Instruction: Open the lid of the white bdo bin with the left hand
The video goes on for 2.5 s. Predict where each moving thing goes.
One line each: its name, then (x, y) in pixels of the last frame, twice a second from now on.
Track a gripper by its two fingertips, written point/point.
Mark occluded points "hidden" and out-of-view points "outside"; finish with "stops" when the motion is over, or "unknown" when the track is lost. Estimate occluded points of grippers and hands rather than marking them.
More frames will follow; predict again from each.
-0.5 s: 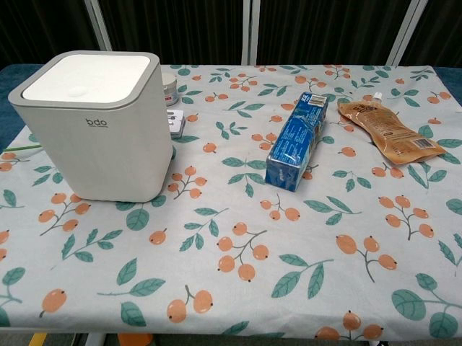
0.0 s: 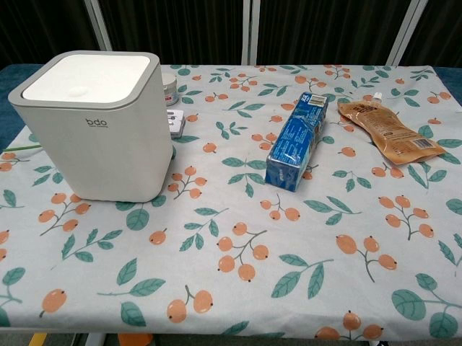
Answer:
white bin lid: (87, 78) (87, 78) (87, 78) (97, 80) (83, 34) (97, 30)
left gripper: outside outside (99, 68)/(36, 146) (113, 83)/(52, 159) outside outside

